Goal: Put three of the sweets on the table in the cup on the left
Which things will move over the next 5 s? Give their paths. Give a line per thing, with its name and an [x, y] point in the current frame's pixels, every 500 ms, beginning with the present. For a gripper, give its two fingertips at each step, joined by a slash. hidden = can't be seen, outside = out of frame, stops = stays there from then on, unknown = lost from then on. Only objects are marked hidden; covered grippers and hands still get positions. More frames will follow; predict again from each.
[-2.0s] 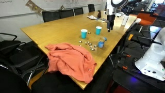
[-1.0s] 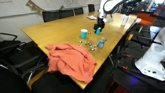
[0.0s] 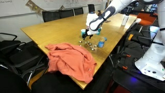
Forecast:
wrapped sweet: [86, 43] [86, 43] [86, 43] [86, 43] [86, 39] [85, 32] [85, 27] [85, 31] [84, 31] hidden hidden
wrapped sweet: [88, 42] [88, 42] [88, 42] [87, 42] [87, 39] [87, 32] [86, 27] [86, 31] [85, 31] hidden hidden
gripper: [89, 39]/[84, 40] [90, 40]/[85, 42] [90, 42]/[85, 43] [87, 43]/[86, 43] [85, 37]/[83, 37] [85, 27]/[83, 26] [87, 25]/[86, 25] [86, 29]/[84, 29] [86, 29]/[84, 29] [85, 27]/[80, 27] [86, 28]/[80, 28]

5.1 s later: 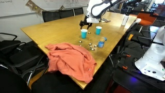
wrapped sweet: [80, 42] [80, 42] [80, 42] [80, 42] [80, 42] [79, 42] [79, 39] [79, 30] [82, 29] hidden hidden
gripper: [87, 29]/[81, 29] [88, 36]/[83, 36] [85, 38]/[80, 39] [83, 39]/[77, 39] [82, 41]/[76, 41] [80, 42]/[78, 42] [79, 40]/[77, 40] [80, 28]/[78, 28] [83, 28]/[82, 28] [84, 29]/[80, 28] [84, 31]/[78, 30]

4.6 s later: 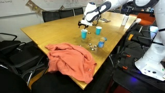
wrapped sweet: [80, 46] [80, 46] [80, 46] [80, 46] [80, 46] [82, 46] [82, 39] [83, 32] [83, 29] [84, 30] hidden
gripper: [84, 29]/[79, 28] [85, 32]/[79, 32] [88, 40]/[83, 42] [86, 43]/[81, 45] [85, 44]/[80, 45] [83, 45]/[81, 45] [82, 44]/[81, 44] [82, 32]/[81, 32] [85, 28]/[84, 28] [85, 30]/[82, 29] [89, 24]/[83, 23]

